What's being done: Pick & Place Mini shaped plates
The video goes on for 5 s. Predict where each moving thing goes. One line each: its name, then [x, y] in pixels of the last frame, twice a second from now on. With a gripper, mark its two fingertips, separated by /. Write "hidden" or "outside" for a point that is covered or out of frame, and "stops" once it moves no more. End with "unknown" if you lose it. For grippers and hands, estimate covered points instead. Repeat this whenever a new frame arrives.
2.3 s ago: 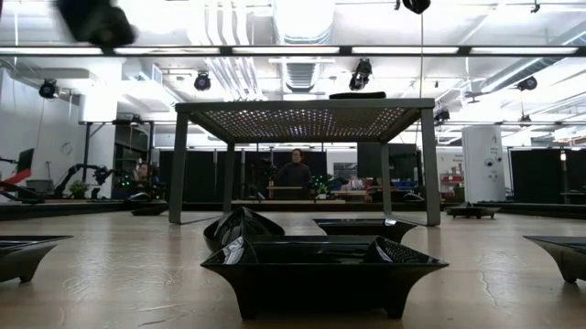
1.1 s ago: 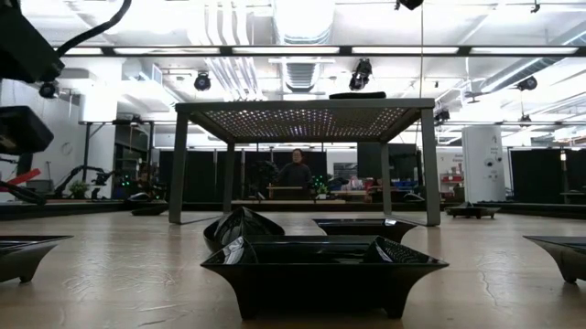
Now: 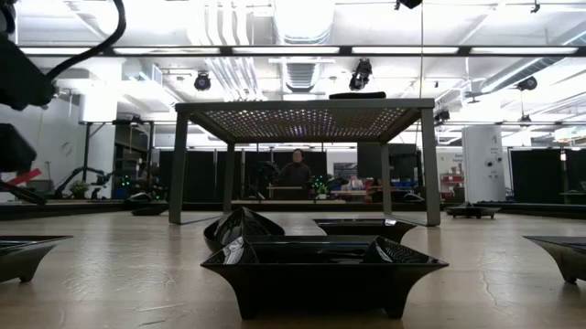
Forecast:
black square mini bowl: hidden hidden hidden hidden hidden hidden hidden hidden hidden [343, 5] [348, 44]
robot's right gripper: outside outside outside outside outside outside outside outside outside [348, 21]/[348, 21] [360, 60]/[360, 60]

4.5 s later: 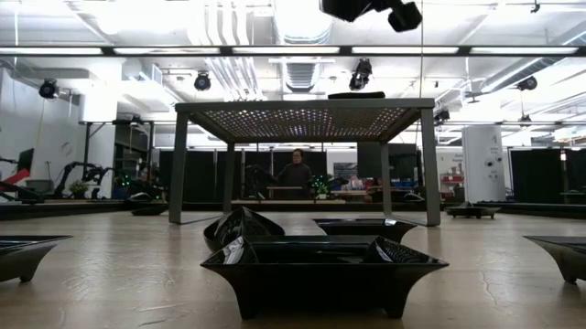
black square mini bowl: [343, 5] [348, 44] [349, 65] [355, 86] [356, 92] [358, 98] stops
robot's left gripper: outside outside outside outside outside outside outside [98, 62]/[81, 14] [95, 130]/[65, 78] [51, 197]/outside [37, 239]/outside
robot's right gripper: [348, 21]/[348, 21] [360, 60]/[360, 60] [361, 81]/[361, 81] [369, 100]/[369, 100] [360, 92]/[374, 101] [369, 56]/[384, 69] [375, 23]/[386, 38] outside/[374, 16] stops

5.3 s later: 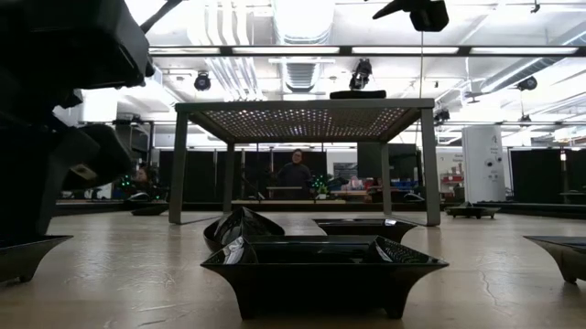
black rectangular mini plate: [13, 258] [16, 210] [92, 175] [168, 139] [244, 103] hidden hidden hidden hidden hidden hidden
robot's left gripper: [18, 246]/outside [2, 183]/[2, 183] [190, 60]/[190, 60] [232, 66]/[232, 66] [234, 103]/[234, 103] [237, 103]/[243, 98] [234, 74]/[242, 65] [242, 41]/[247, 29] [249, 19]/[253, 6] outside outside
robot's right gripper: [365, 2]/[372, 17] [365, 1]/[373, 17] outside/[375, 5] outside/[374, 3] outside/[374, 4] outside/[375, 6] outside/[379, 1] outside outside outside/[570, 84] outside/[550, 171]

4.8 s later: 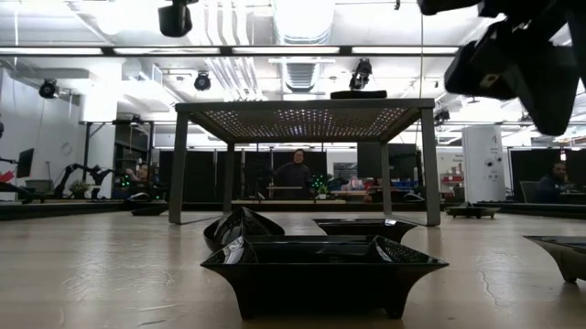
black rectangular mini plate: [577, 258] [577, 258] [577, 258] [524, 90] [360, 1] [316, 4] [300, 2] [285, 1] hidden hidden hidden
robot's right gripper: outside/[561, 132] outside/[580, 234] outside [569, 107]/[569, 107] [351, 9]/[351, 9] [322, 12]/[322, 12] outside outside outside outside outside

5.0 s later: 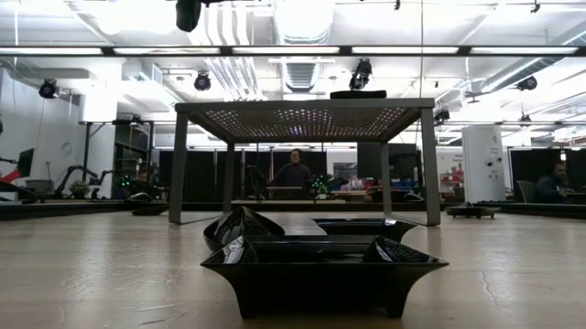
black rectangular mini plate: hidden hidden [254, 25] [247, 66] [252, 83] [255, 97] hidden hidden hidden hidden hidden
robot's left gripper: outside outside [241, 29]/[241, 29] [234, 68]/[234, 68] [248, 86]/[248, 86] [240, 96]/[240, 96] [237, 98]/[241, 95] [236, 84]/[244, 73] [246, 20]/[249, 7] outside outside
robot's right gripper: outside outside outside outside outside outside outside outside outside/[373, 3] [433, 50]/[472, 81] [373, 165]/[418, 196]

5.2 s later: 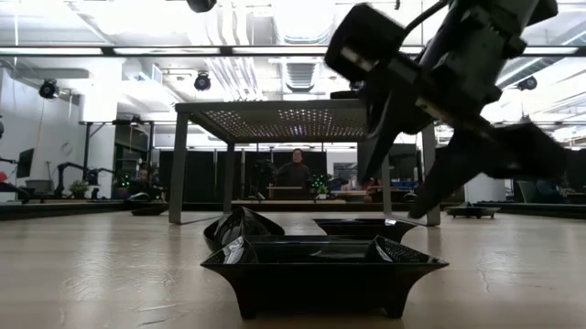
black rectangular mini plate: [364, 231] [361, 231] [356, 225] [350, 209] [363, 216] [372, 229] [357, 214] [333, 182] [309, 150] [267, 4] hidden
robot's right gripper: [361, 188]/[408, 217] [368, 216]/[406, 234] [385, 221]/[386, 221] [364, 168]/[364, 168] [383, 185]/[383, 185] [391, 204]/[392, 205] [377, 215]/[398, 225] [396, 233]/[404, 237] [330, 152]/[330, 152] [287, 13]/[287, 13] outside

